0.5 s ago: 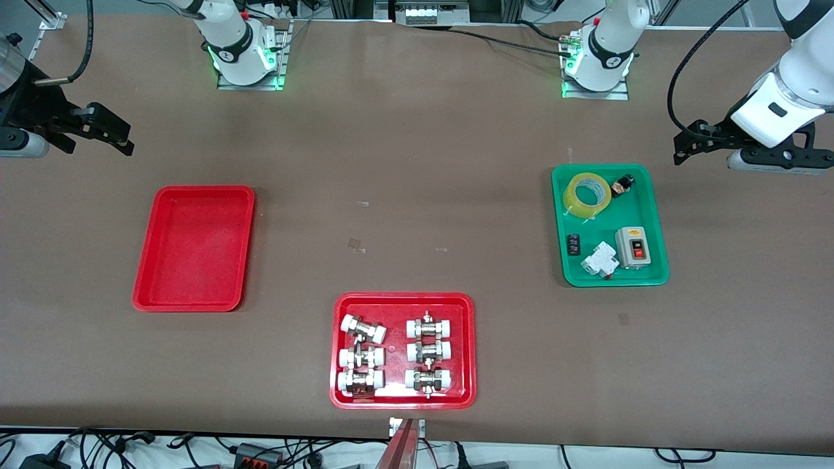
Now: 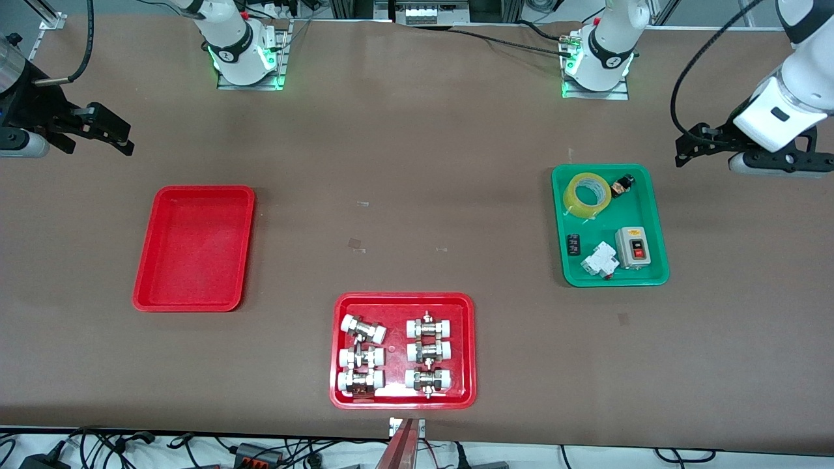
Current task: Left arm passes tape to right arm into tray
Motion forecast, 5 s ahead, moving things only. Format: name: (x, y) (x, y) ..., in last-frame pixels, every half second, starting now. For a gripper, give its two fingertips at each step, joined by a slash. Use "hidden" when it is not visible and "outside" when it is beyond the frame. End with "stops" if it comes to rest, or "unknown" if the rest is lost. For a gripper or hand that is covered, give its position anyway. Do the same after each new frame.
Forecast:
yellow tape roll: (586, 194) (586, 194) (586, 194) (586, 194) (586, 196) (591, 199) (600, 196) (554, 199) (444, 217) (356, 232) (326, 242)
robot's left gripper: (678, 164)/(726, 166) (649, 217)/(690, 218) (607, 214)/(640, 216) (591, 200)/(622, 203) (597, 199)/(610, 200) (600, 199)/(608, 200) (631, 195)/(641, 197) (565, 196)/(574, 200) (426, 224)/(435, 224) (370, 223)/(377, 220) (340, 230)/(345, 226)
robot's right gripper: (75, 149)/(129, 151) (75, 149)/(129, 151) (75, 149)/(129, 151) (75, 149)/(129, 151) (75, 149)/(129, 151) (75, 149)/(129, 151) (75, 149)/(129, 151) (83, 149)/(136, 151) (121, 151)/(167, 150) (202, 186)/(231, 180) (270, 216)/(297, 207)

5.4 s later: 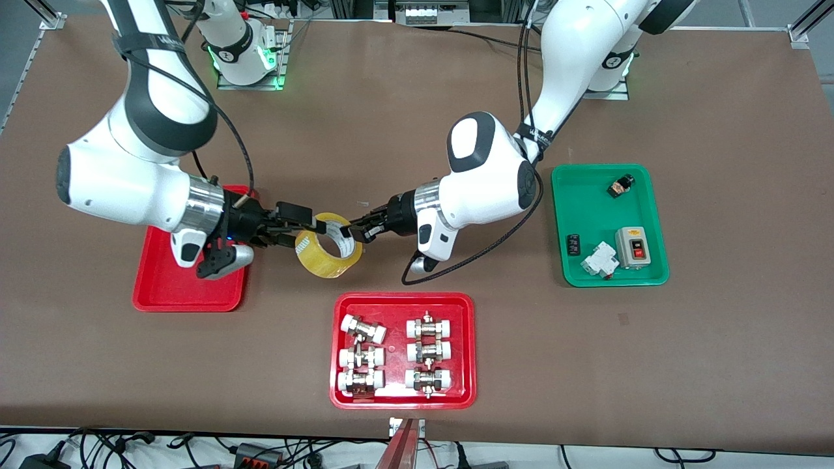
yellow tape roll: (328, 245) (328, 245) (328, 245) (311, 249) (233, 248) (210, 238) (206, 241) stops
robot's left gripper: (341, 232)/(347, 228) (341, 233)/(347, 228) (340, 235)/(349, 228) (391, 277)/(410, 253) (511, 235)/(548, 219) (639, 208)/(682, 185) (613, 183)/(657, 168) (659, 184)/(705, 174) (668, 193)/(715, 182) (670, 179)/(719, 171) (667, 173)/(716, 166)
robot's right gripper: (296, 243)/(324, 229) (307, 251)/(326, 242) (308, 251)/(325, 242) (293, 254)/(309, 246) (215, 253)/(226, 245) (195, 245)/(203, 235) (190, 248)/(201, 235) (173, 264)/(196, 240) (131, 238)/(169, 218) (104, 172)/(154, 164) (65, 145)/(121, 143)

